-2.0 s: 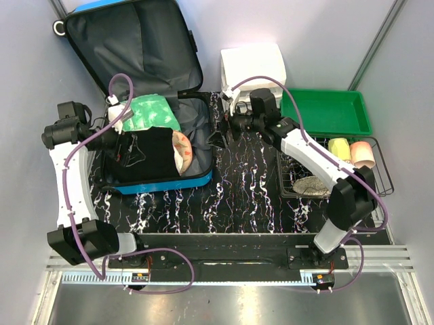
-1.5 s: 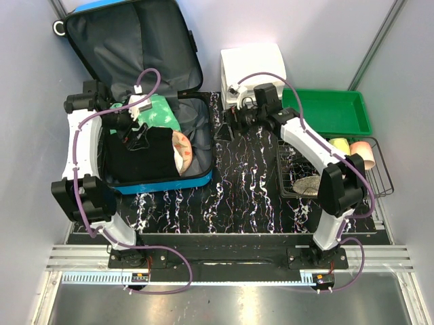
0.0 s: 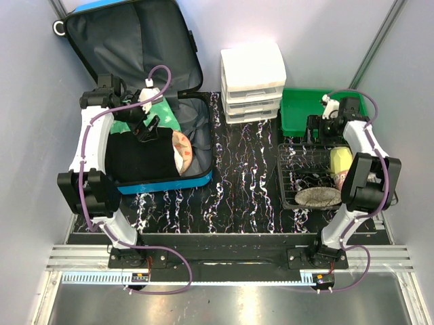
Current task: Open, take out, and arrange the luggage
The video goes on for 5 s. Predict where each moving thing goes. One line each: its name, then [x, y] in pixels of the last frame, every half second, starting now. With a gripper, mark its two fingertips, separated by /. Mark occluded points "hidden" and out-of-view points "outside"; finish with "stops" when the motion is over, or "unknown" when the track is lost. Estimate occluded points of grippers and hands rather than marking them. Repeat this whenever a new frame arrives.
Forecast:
green plastic tray: [326, 113] [326, 114] [326, 114] [326, 122] [326, 130] stops
robot's left gripper: [147, 119]/[158, 136] [152, 113]/[160, 132] [156, 119]/[162, 137] [154, 118]/[161, 135] [158, 118]/[162, 137] [162, 130]/[162, 133] [159, 140]/[159, 140] [158, 152]/[158, 152] [157, 164]/[157, 164] [156, 150]/[156, 150] [149, 145]/[149, 145]
robot's right gripper: [303, 143]/[322, 144] [296, 139]/[313, 140] [290, 116]/[306, 115] [288, 134]/[302, 135] [284, 139]/[298, 142] [262, 123]/[274, 122] [208, 122]/[216, 114] [171, 151]/[171, 134] [168, 168]/[164, 146] [165, 170]/[163, 150] [157, 155]/[157, 155]

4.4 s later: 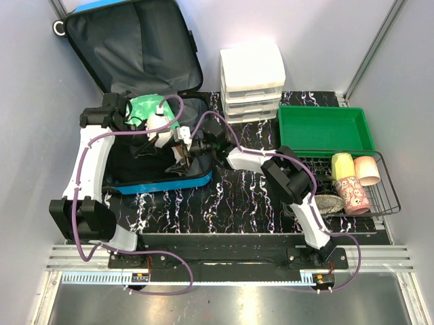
green plastic tray: [326, 131] [326, 131] [326, 131] [326, 131] [326, 131] [332, 134] [332, 134] [332, 134] [332, 134] [332, 134] [302, 136]
folded black garment: [142, 158] [142, 154] [149, 149] [188, 141] [247, 119] [300, 127] [314, 130] [321, 132] [321, 132] [321, 132] [299, 135]
robot's left gripper: [156, 152]/[156, 152] [151, 146]/[151, 146] [132, 121]/[149, 136] [128, 116]/[147, 127] [131, 118]/[150, 128] [132, 116]/[150, 128] [134, 118]/[152, 129] [134, 119]/[151, 131] [133, 120]/[151, 132] [132, 122]/[150, 134] [132, 124]/[150, 135]
robot's right gripper: [165, 170]/[162, 149] [158, 158]/[158, 154] [156, 136]/[156, 136] [214, 133]/[214, 133] [264, 110]/[264, 110] [320, 123]/[320, 123] [329, 127]/[329, 127] [334, 130]/[349, 126] [295, 133]/[305, 129] [309, 131]/[314, 130] [259, 144]/[263, 143]

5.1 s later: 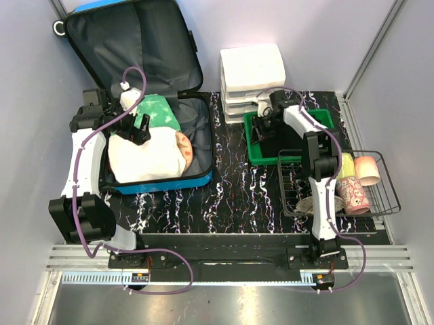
green plastic tray: [291, 137] [273, 139] stops
folded black garment: [290, 136] [271, 138] stops
white towel: [146, 155] [146, 155] [146, 156] [148, 157] [148, 159] [148, 159] [156, 144] [177, 133] [181, 136] [187, 135] [255, 129]
robot's left gripper: [131, 126]/[150, 136] [127, 130]/[145, 139] [156, 124]/[162, 141] [161, 144]/[161, 145] [158, 149]/[158, 150] [157, 147]/[157, 148] [130, 112]/[146, 125] [128, 146]/[144, 140] [145, 146]/[160, 140] [133, 135]/[153, 134] [128, 132]/[149, 134]
robot's right gripper: [250, 144]/[254, 143] [228, 136]/[237, 135] [221, 123]/[230, 118] [198, 133]/[205, 121] [167, 159]/[169, 140] [161, 167]/[163, 151] [166, 141]/[166, 141] [199, 128]/[199, 128] [198, 130]/[198, 130] [206, 126]/[206, 126] [271, 119]/[271, 119]

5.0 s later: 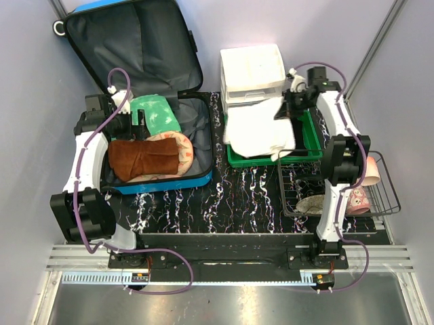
white towel: [260, 129] [272, 133] [258, 136] [243, 138] [242, 142] [244, 146] [244, 145] [254, 136] [266, 132] stops
robot's left gripper: [128, 132]/[149, 134] [132, 135]/[151, 141] [153, 130]/[161, 146] [164, 137]/[168, 152] [161, 133]/[169, 147] [156, 129]/[167, 142] [156, 129]/[167, 142] [156, 128]/[167, 141] [153, 130]/[163, 145] [159, 132]/[163, 150] [161, 143]/[162, 146]
robot's right gripper: [275, 119]/[275, 119] [286, 127]/[300, 125] [254, 113]/[268, 110] [234, 118]/[247, 113] [244, 123]/[254, 117] [218, 146]/[229, 136] [229, 144]/[230, 143] [265, 126]/[267, 125] [296, 122]/[314, 120] [257, 113]/[271, 111] [210, 125]/[220, 120]

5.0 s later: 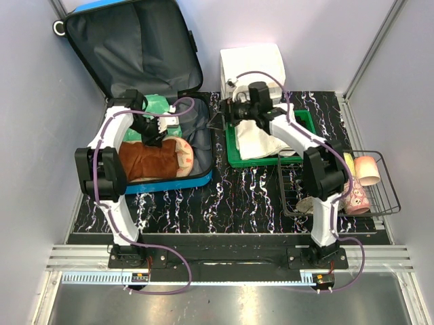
brown towel: [144, 160] [144, 160] [144, 160] [144, 160] [144, 157] [157, 148] [200, 134] [247, 126] [268, 127] stops
peach patterned fabric piece: [158, 159] [158, 159] [158, 159] [158, 159] [159, 158] [171, 154] [214, 145] [260, 138] [279, 137] stops
robot's left gripper: [161, 143]/[162, 146] [160, 143]/[160, 144] [160, 143]/[160, 144] [160, 143]/[160, 143] [161, 137]/[161, 138] [159, 125]/[166, 138] [152, 115]/[164, 131] [152, 117]/[165, 133] [153, 121]/[165, 136] [144, 119]/[160, 131] [146, 127]/[155, 145]
robot's right gripper: [208, 126]/[218, 121] [177, 146]/[183, 137] [171, 150]/[177, 142] [172, 150]/[182, 141] [167, 153]/[174, 146] [179, 147]/[179, 147] [234, 134]/[234, 134] [286, 112]/[286, 112] [296, 130]/[297, 130] [291, 134]/[299, 129] [295, 101]/[311, 96]

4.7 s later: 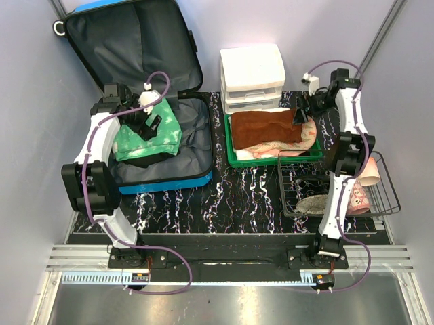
green tie-dye garment: [147, 129] [146, 128] [146, 128] [146, 128] [147, 130] [149, 136] [154, 144] [166, 143] [208, 127] [261, 117] [273, 128]
robot's left gripper: [142, 120]/[156, 134] [153, 135]/[158, 152] [155, 137]/[157, 148] [156, 143]/[156, 144] [154, 137]/[154, 137] [157, 144]/[157, 144] [158, 149]/[158, 149] [138, 133]/[154, 150] [138, 129]/[156, 144] [143, 130]/[159, 145] [145, 128]/[161, 144]
robot's right gripper: [292, 124]/[304, 118] [289, 95]/[304, 92] [252, 110]/[264, 110] [226, 108]/[238, 108] [191, 111]/[204, 115] [173, 133]/[187, 139] [163, 141]/[169, 147] [173, 139]/[174, 140] [221, 116]/[223, 117] [270, 108]/[271, 109] [291, 130]/[292, 132]

